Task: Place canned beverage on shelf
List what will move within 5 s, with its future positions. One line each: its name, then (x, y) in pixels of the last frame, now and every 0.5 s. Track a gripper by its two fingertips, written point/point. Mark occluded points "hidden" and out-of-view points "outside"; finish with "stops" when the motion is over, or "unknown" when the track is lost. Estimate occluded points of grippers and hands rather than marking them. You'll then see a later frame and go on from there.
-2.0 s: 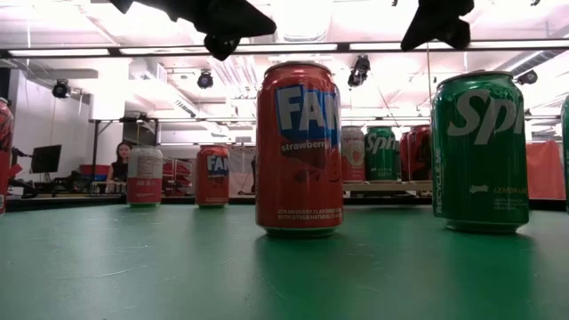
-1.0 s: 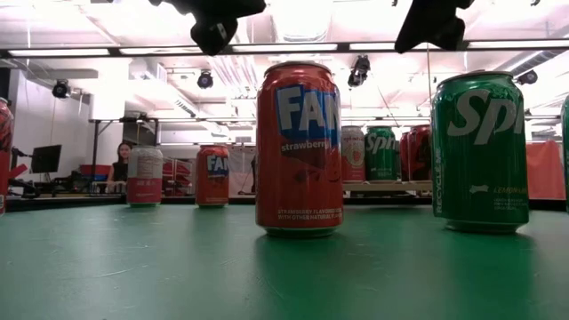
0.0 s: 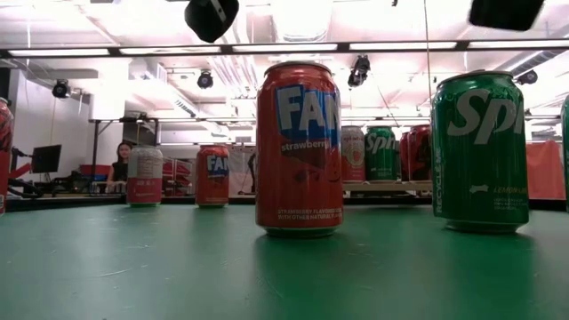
green Sprite can: (480, 152) (480, 152) (480, 152) (480, 152) (468, 137) (455, 121) (406, 106) (393, 118) (391, 128) (389, 136) (389, 140)
robot's left gripper: outside outside outside outside outside outside outside outside outside (225, 6)/(225, 6) (229, 21)/(229, 21)
robot's right gripper: (486, 18)/(486, 19) (507, 26)/(506, 27) (524, 30)/(492, 58) (508, 37)/(463, 65) (500, 98)/(461, 111) (471, 101)/(450, 111) (402, 73)/(406, 82) (390, 104)/(400, 107) (383, 113)/(394, 115) (385, 120)/(399, 120) (387, 122)/(401, 122)

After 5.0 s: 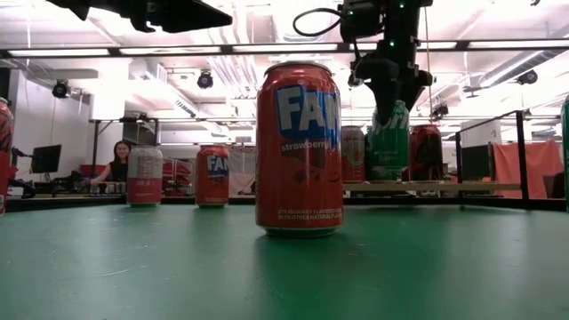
robot's left gripper: (229, 21)/(229, 21) (230, 19)/(230, 19) (231, 13)/(231, 13) (231, 12)/(231, 12) (231, 12)/(231, 12) stops
robot's right gripper: (387, 122)/(401, 122) (386, 122)/(401, 122) (386, 123)/(402, 123) (392, 133)/(408, 131) (382, 133)/(401, 131) (380, 132)/(399, 131) (377, 125)/(397, 124) (369, 79)/(387, 89) (400, 118)/(401, 118) (397, 122)/(397, 122) (398, 125)/(398, 125)

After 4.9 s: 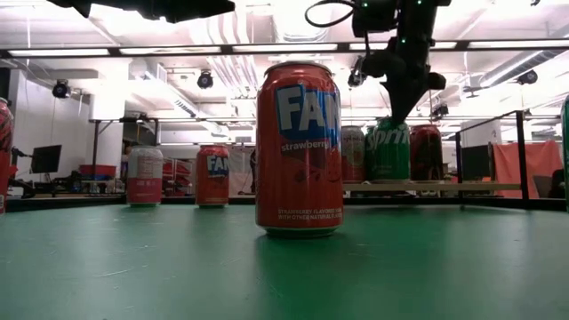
robot's right gripper: (398, 124)/(398, 124) (398, 126)/(398, 126) (395, 127)/(395, 127) (392, 127)/(392, 127) (388, 128)/(388, 128) (404, 119)/(404, 119) (369, 102)/(369, 102) (370, 131)/(370, 131) (373, 132)/(373, 132) (375, 108)/(375, 108) (403, 109)/(403, 109)

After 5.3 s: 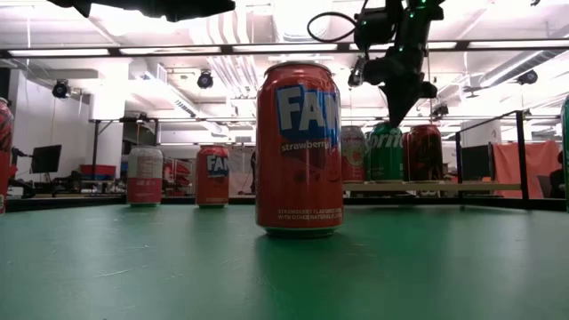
robot's right gripper: (395, 125)/(395, 125) (396, 128)/(396, 128) (397, 129)/(397, 129) (399, 124)/(399, 124) (392, 80)/(392, 80) (419, 81)/(419, 81) (418, 108)/(418, 108) (414, 129)/(414, 129) (410, 131)/(410, 131) (406, 134)/(406, 134) (402, 130)/(402, 130)

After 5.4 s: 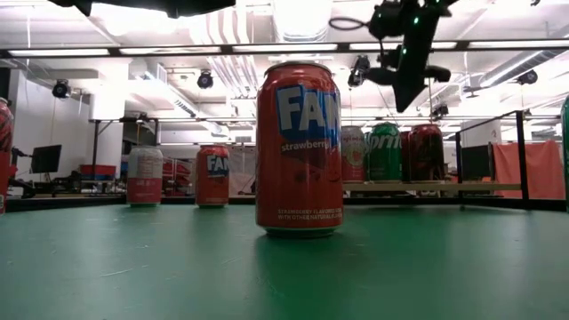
robot's left gripper: (233, 2)/(233, 2) (233, 1)/(233, 1) (233, 1)/(233, 1) (233, 1)/(233, 1) (233, 1)/(233, 1) (233, 1)/(233, 1) (233, 1)/(233, 1) (233, 0)/(233, 0) outside outside outside
robot's right gripper: (400, 112)/(400, 112) (431, 100)/(431, 100) (437, 125)/(437, 125) (455, 126)/(455, 126) (443, 128)/(443, 128) (439, 128)/(439, 128) (437, 128)/(437, 128) (422, 99)/(422, 99) (393, 51)/(393, 51) (391, 7)/(391, 7) (380, 4)/(380, 4)

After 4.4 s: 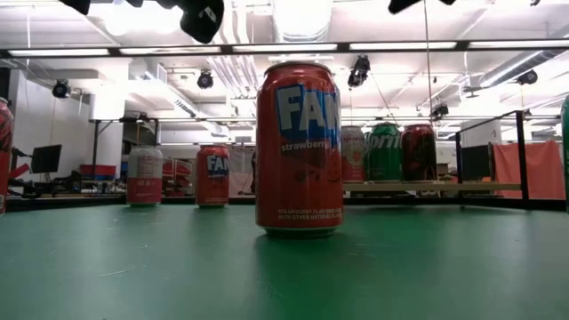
red strawberry Fanta can: (299, 149) (299, 149) (299, 149) (299, 149) (299, 149) (297, 149) (305, 126) (321, 88) (345, 64) (401, 95) (457, 126)
robot's left gripper: outside outside (229, 18)/(229, 18) (224, 46)/(224, 46) (225, 41)/(225, 41) (226, 41)/(226, 41) (228, 43)/(228, 43) (231, 33)/(231, 33) outside outside outside
robot's right gripper: (391, 15)/(391, 15) (381, 1)/(381, 1) (379, 18)/(379, 18) (348, 23)/(347, 25) (331, 21)/(323, 55) (309, 72)/(310, 97) (291, 98)/(297, 118) (289, 83)/(296, 105) (343, 29)/(351, 47) (412, 82)/(426, 87) (454, 120)/(473, 118)

